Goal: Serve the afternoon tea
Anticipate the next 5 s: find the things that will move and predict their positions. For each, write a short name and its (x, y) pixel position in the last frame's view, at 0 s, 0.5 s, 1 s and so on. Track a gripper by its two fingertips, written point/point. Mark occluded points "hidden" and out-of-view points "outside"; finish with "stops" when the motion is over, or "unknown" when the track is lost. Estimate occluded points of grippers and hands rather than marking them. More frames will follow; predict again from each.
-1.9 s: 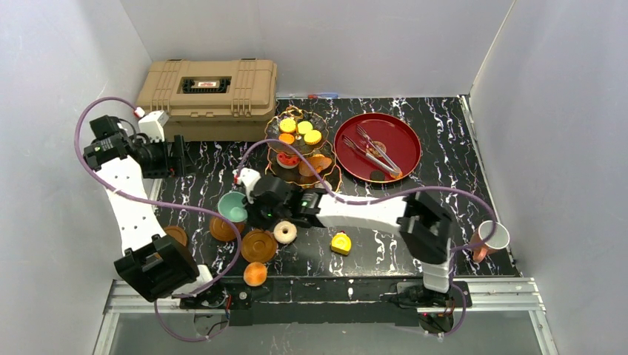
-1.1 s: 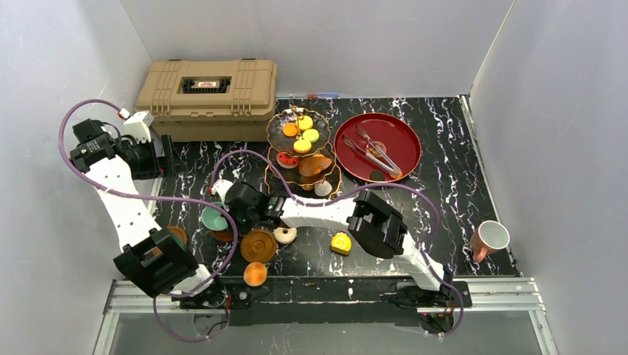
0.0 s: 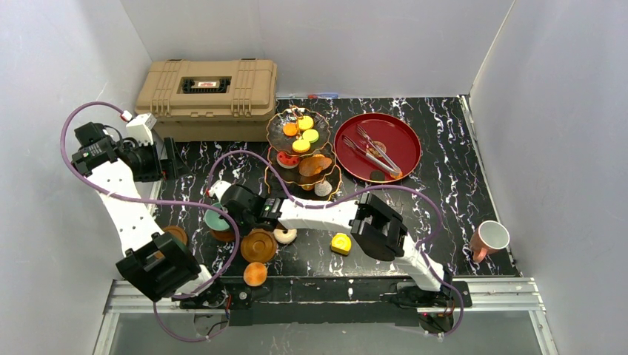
pink mug with white interior: (489, 240) (489, 240) (489, 240) (489, 240) (489, 240) (486, 239) (479, 236) (451, 223) (406, 206) (387, 200) (383, 198)
robot's right gripper: (234, 231)/(236, 229) (227, 232)/(240, 218) (268, 200)/(297, 188) (412, 168)/(440, 185) (461, 186)/(482, 206) (471, 205)/(490, 225) (472, 216)/(477, 221) (451, 204)/(451, 204) (395, 191)/(395, 191) (371, 188)/(374, 188) (365, 181)/(393, 180)

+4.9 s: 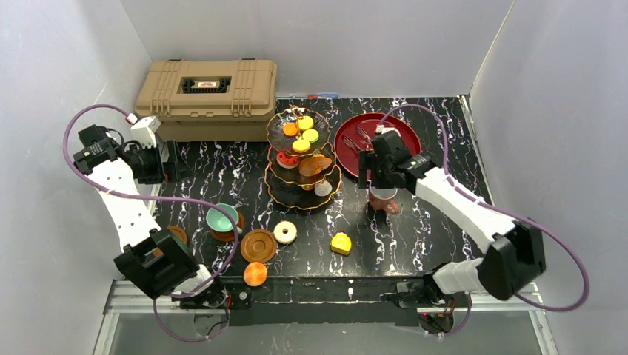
pink mug with white interior: (384, 198) (382, 196) (384, 197) (386, 197) (385, 195) (384, 197) hidden (354, 197) (289, 223) (253, 243) (254, 240)
robot's right gripper: (362, 183)/(388, 183) (381, 196)/(408, 196) (374, 201)/(399, 200) (378, 192)/(404, 193) (379, 206)/(407, 210) (374, 203)/(396, 207) (385, 206)/(387, 207) (369, 212)/(371, 212) (290, 240)/(292, 237) (264, 250)/(266, 248) (265, 244)/(266, 241)

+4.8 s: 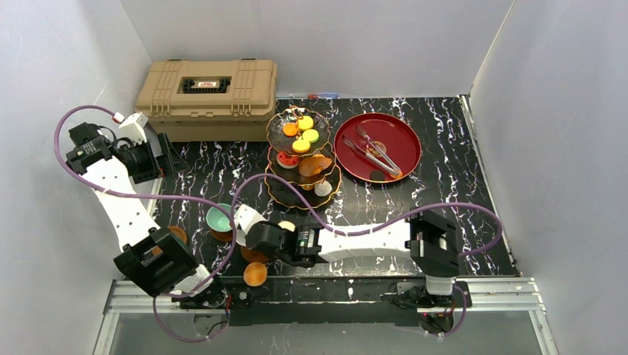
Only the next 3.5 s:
robot's left gripper: (167, 174)/(190, 166) (168, 173)/(190, 165) (168, 173)/(190, 165) (169, 173)/(191, 165) (189, 182)/(210, 177) (218, 190)/(240, 189) (221, 183)/(243, 182) (222, 185)/(245, 185)
robot's right gripper: (264, 244)/(266, 241) (267, 247)/(268, 244) (257, 253)/(275, 228) (265, 243)/(287, 220) (332, 186)/(359, 179) (411, 178)/(439, 186) (427, 182)/(453, 191) (416, 177)/(443, 182)

